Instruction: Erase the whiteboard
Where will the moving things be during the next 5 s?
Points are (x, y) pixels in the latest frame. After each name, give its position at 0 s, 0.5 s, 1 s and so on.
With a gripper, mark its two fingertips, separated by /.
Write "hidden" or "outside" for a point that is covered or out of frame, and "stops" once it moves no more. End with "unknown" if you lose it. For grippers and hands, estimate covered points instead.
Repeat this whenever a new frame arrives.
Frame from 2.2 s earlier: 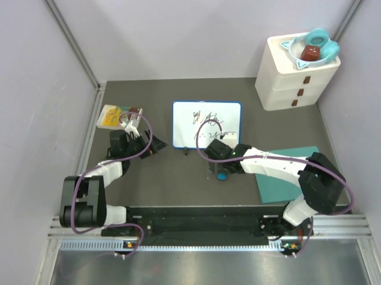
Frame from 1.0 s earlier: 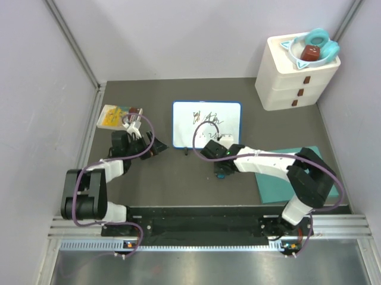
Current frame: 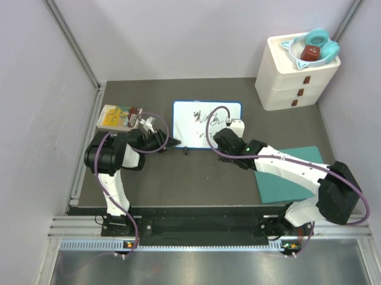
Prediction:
robot's right gripper: (222, 154)/(223, 154) (220, 146)/(221, 146) (210, 139)/(211, 139) (187, 134)/(189, 133) (191, 133)/(192, 133) (217, 132)/(218, 133) (222, 133)/(223, 133) (202, 142)/(203, 142) (195, 144)/(196, 144) (196, 141)/(197, 141) (208, 135)/(209, 136)

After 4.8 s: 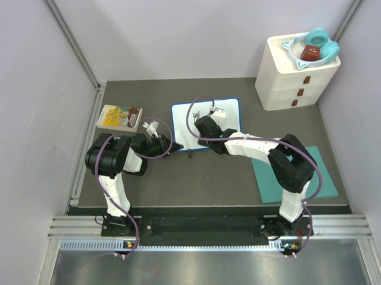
small blue eraser: (202, 138) (211, 136) (208, 135) (221, 134) (229, 134) (225, 121) (212, 110) (186, 122) (202, 110) (215, 109) (213, 109)
robot's right gripper: (203, 138)/(204, 138) (212, 134)/(213, 135) (209, 134)/(210, 134) (223, 134)/(224, 135) (230, 133)/(231, 134) (225, 121)/(226, 121) (209, 108)/(211, 109) (182, 125)/(184, 125) (200, 111)/(201, 112) (216, 110)/(217, 110) (212, 110)/(213, 110)

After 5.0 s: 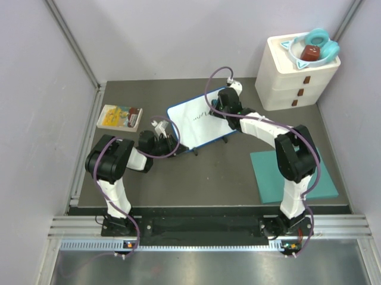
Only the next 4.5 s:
small blue eraser: (215, 107) (192, 127) (208, 119) (228, 115) (212, 129) hidden hidden (221, 162) stops
robot's left gripper: (187, 149)/(188, 149) (187, 149)/(188, 149) (187, 149)/(188, 149) (188, 149)/(189, 149) (188, 149)/(189, 149) (188, 149)/(189, 149) (187, 150)/(188, 149) (184, 151)/(186, 150) (176, 151)/(189, 151) (157, 147)/(173, 145)
robot's right gripper: (212, 110)/(213, 110) (189, 131)/(190, 131) (203, 121)/(204, 121) (231, 113)/(232, 113) (211, 129)/(212, 130) (194, 138)/(195, 138) (212, 138)/(213, 139) (219, 161)/(235, 165) (220, 164)/(239, 170) (228, 157)/(248, 162)

